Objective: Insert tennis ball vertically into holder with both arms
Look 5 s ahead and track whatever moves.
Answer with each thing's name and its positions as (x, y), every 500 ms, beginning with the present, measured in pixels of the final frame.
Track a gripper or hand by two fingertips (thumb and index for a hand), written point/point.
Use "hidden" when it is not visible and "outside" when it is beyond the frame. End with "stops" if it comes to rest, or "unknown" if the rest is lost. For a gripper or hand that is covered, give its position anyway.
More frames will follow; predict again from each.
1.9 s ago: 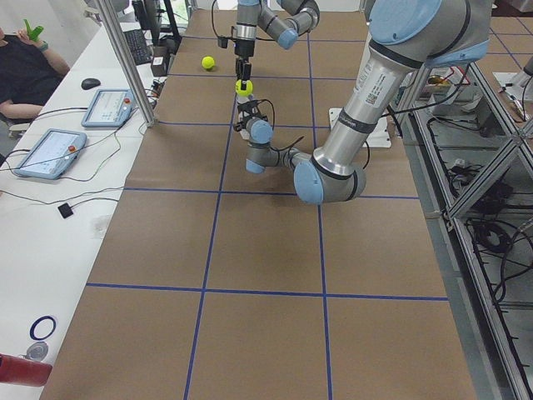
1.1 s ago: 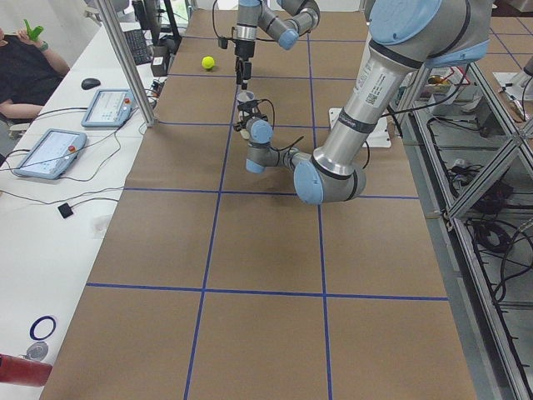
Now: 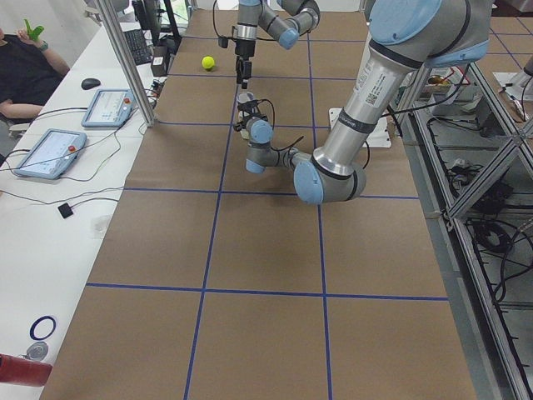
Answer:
robot's right gripper: (244, 91)/(239, 86) (244, 85)/(239, 80) (232, 75)/(230, 69) (212, 49)/(212, 41) (202, 49)/(203, 40) (202, 52)/(203, 42) (206, 62)/(206, 51) (209, 65)/(209, 54) (211, 67)/(211, 56) (210, 68)/(210, 57) (207, 66)/(207, 58)

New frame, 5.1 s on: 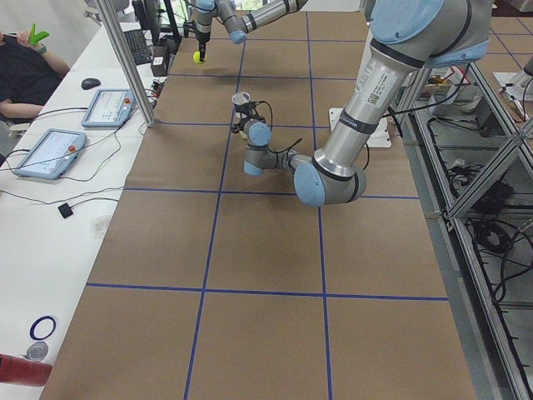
yellow tennis ball: (199, 57) (194, 49) (199, 51) (210, 60) (221, 69) (227, 73) (232, 79) (236, 85) (240, 92) (242, 105) (244, 117)
human hand on the right: (26, 33)/(18, 34) (26, 33)/(18, 34) (26, 33)/(18, 34) (26, 33)/(18, 34) (26, 33)/(18, 34) (26, 33)/(18, 34) (25, 34)/(18, 35) (24, 35)/(18, 37) (23, 39)/(19, 43) (27, 52)/(25, 58) (31, 66)/(31, 74)
robot's right gripper: (203, 63)/(203, 55) (193, 52)/(193, 45) (202, 52)/(201, 47) (215, 61)/(214, 58) (224, 71)/(222, 67) (228, 73)/(227, 70) (237, 84)/(235, 80) (243, 92)/(240, 87) (243, 92)/(241, 88) (244, 92)/(240, 85) (245, 89)/(242, 83)

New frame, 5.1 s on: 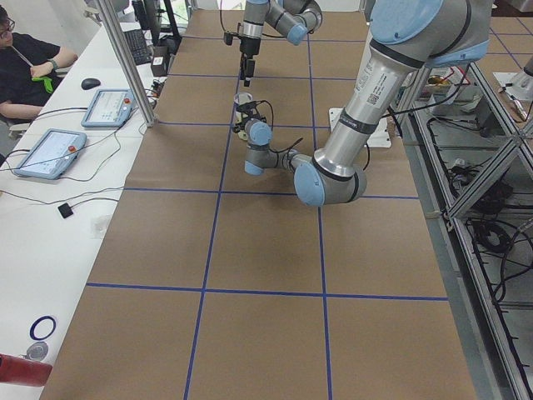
human hand on the right: (32, 69)/(32, 78) (38, 71)/(35, 79) (43, 73)/(37, 81) stops
robot's left gripper: (238, 125)/(255, 119) (238, 127)/(256, 121) (237, 131)/(256, 125) (223, 139)/(243, 133) (187, 143)/(207, 135) (159, 159)/(177, 146) (157, 189)/(173, 174) (157, 218)/(172, 200) (169, 251)/(180, 227) (187, 271)/(198, 244) (214, 280)/(223, 252)
robot's right gripper: (246, 88)/(243, 81) (247, 85)/(244, 79) (244, 83)/(241, 77) (235, 73)/(234, 67) (221, 54)/(221, 47) (216, 36)/(218, 29) (218, 28)/(220, 21) (230, 18)/(231, 11) (240, 20)/(240, 12) (254, 16)/(255, 10) (264, 10)/(265, 3)

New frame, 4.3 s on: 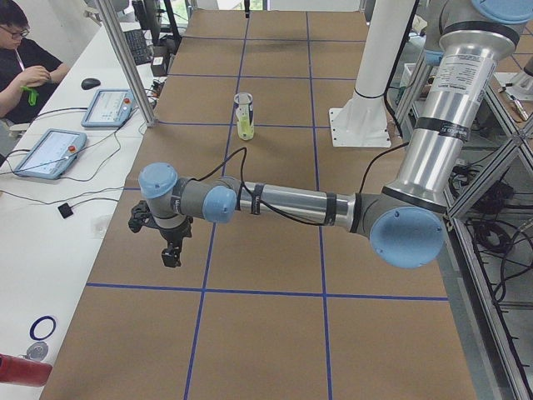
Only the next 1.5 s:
robot's left gripper: (180, 267)/(191, 241) (201, 274)/(211, 247) (219, 283)/(228, 254) (223, 286)/(230, 258)
robot's right gripper: (250, 19)/(251, 13) (259, 12)/(261, 5) (266, 9)/(268, 2) (265, 7)/(266, 1)

